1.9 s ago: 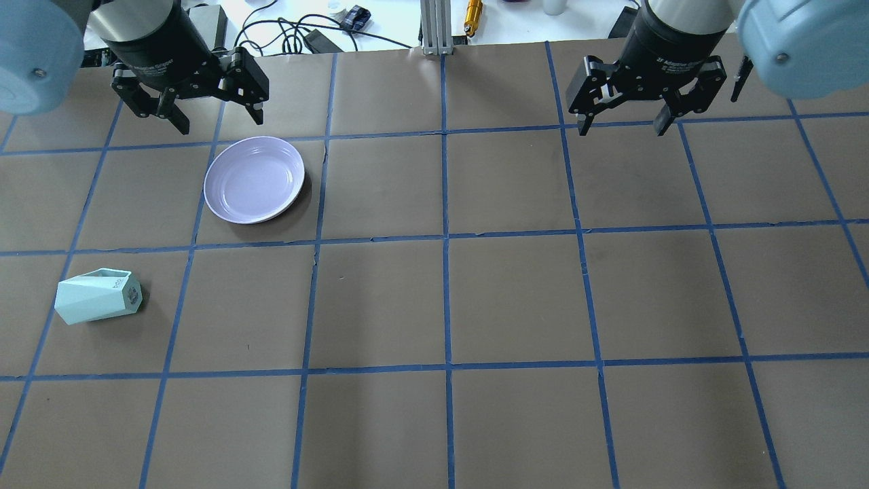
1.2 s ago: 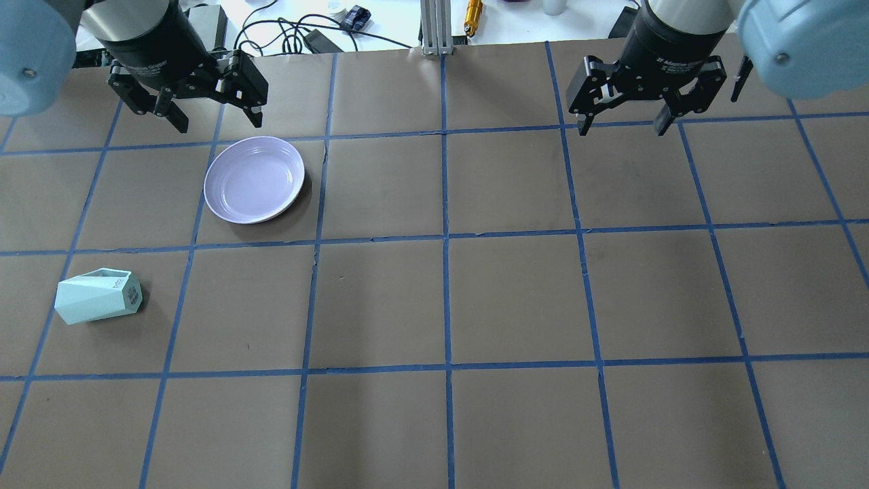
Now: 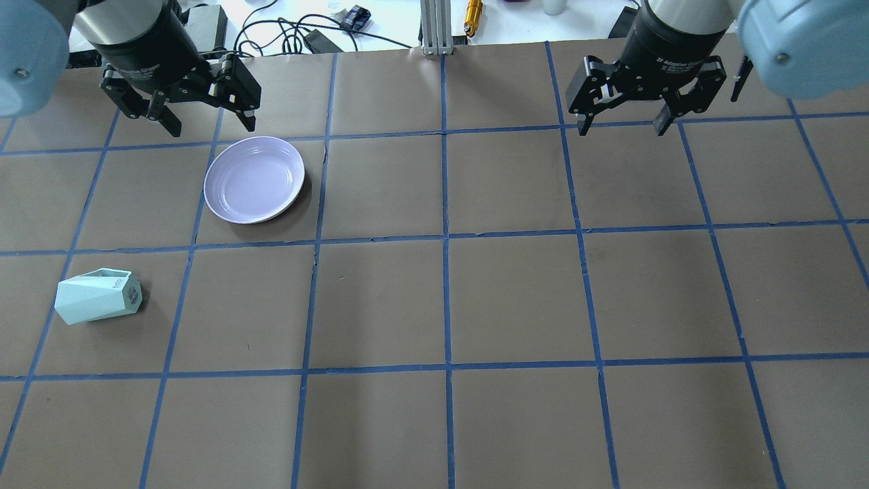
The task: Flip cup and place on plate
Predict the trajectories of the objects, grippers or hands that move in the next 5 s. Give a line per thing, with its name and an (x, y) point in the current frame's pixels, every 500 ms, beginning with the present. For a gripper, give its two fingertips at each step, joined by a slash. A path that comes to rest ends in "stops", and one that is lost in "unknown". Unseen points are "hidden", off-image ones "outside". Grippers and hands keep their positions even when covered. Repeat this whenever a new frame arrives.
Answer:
mint green faceted cup: (99, 296) (99, 296) (99, 296) (99, 296) (99, 296) (99, 296) (99, 296) (99, 296) (100, 296) (95, 286) (88, 261)
robot's left gripper: (182, 132)/(250, 127) (118, 140)/(184, 137) (19, 173)/(83, 164) outside/(32, 210) outside/(18, 244) (12, 287)/(31, 266) (39, 306)/(49, 283) (60, 307)/(65, 284) (80, 303)/(81, 284) (87, 289)/(87, 287) (74, 252)/(73, 250)

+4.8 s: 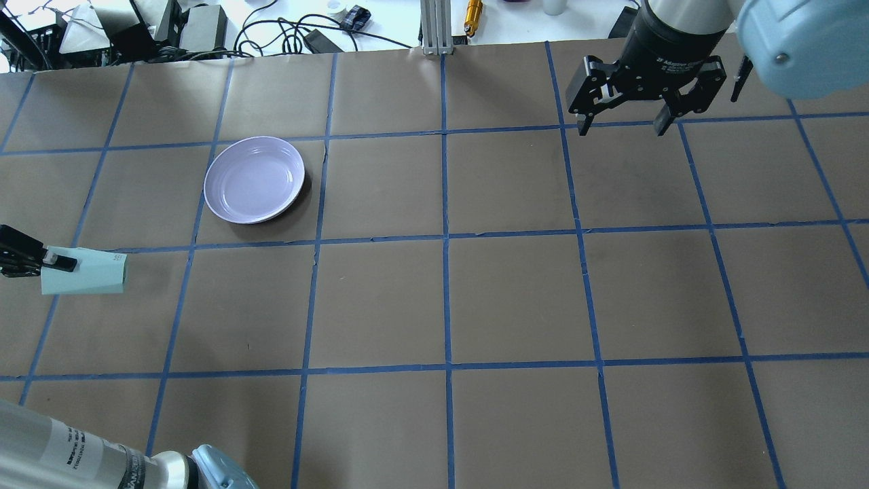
mint green faceted cup: (83, 272) (99, 237) (117, 203) (165, 170) (195, 165) (225, 162) (236, 165) (242, 170) stops
robot's left gripper: (76, 268)/(76, 266) (84, 226)/(84, 224) (116, 200)/(117, 199) (172, 166)/(175, 166) (215, 155)/(218, 156) (239, 163)/(242, 164) (251, 174)/(254, 175) (255, 178)/(258, 180) (254, 181)/(257, 182) (243, 170)/(264, 181) (224, 137)/(269, 154)

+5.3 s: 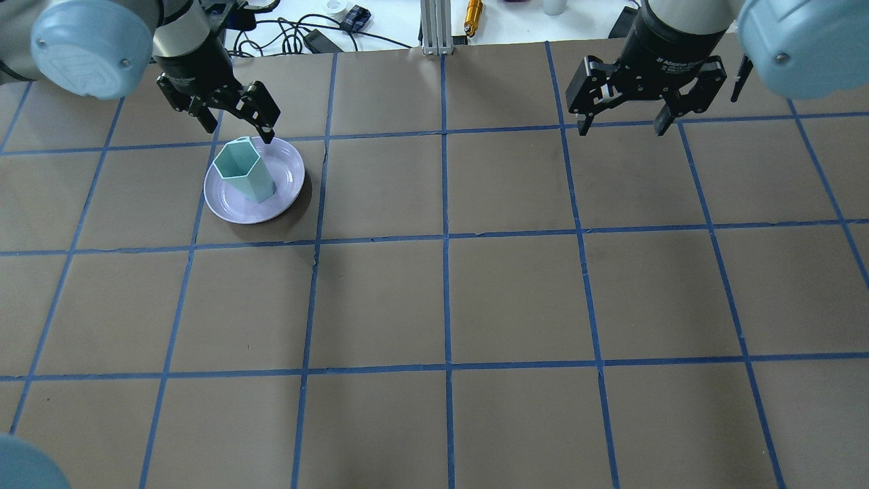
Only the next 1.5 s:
robot's left gripper: (216, 130)/(269, 140) (226, 138)/(290, 138) (219, 167)/(287, 167) (203, 176)/(272, 176)

